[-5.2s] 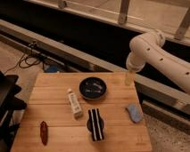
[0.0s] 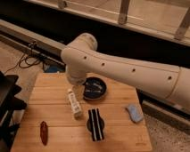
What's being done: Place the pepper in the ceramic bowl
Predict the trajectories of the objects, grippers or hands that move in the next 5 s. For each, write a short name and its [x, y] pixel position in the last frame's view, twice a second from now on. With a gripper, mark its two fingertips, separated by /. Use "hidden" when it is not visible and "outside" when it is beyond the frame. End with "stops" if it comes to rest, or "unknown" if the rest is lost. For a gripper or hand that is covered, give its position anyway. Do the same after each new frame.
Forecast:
robot's right gripper: [78, 99]/[68, 78] [71, 96]/[57, 79] [63, 105]/[44, 92] [60, 108]/[41, 95] [58, 111]/[38, 99] [57, 113]/[37, 101] [53, 115]/[32, 107] [49, 129]/[25, 125] [49, 128]/[26, 124] [49, 127]/[26, 123] [51, 130]/[28, 127]

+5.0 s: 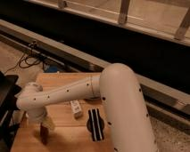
dark red pepper: [44, 133] [45, 130] [47, 127] [48, 124] [50, 121] [51, 118] [52, 115] [54, 112] [56, 109] [64, 103] [71, 97]
robot's right gripper: [51, 130]/[28, 127] [54, 136]/[32, 132] [49, 136]/[37, 133] [45, 135]/[42, 134] [45, 131]/[42, 131] [45, 127]/[42, 127] [50, 125]/[42, 122] [56, 115]/[52, 114] [58, 108]/[55, 107] [66, 101]/[63, 99] [74, 96]/[71, 94]

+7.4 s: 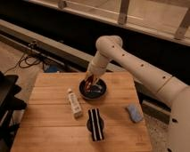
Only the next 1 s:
robot's right gripper: [91, 84]/[88, 82] [91, 84]/[88, 82] [95, 84]/[87, 78]

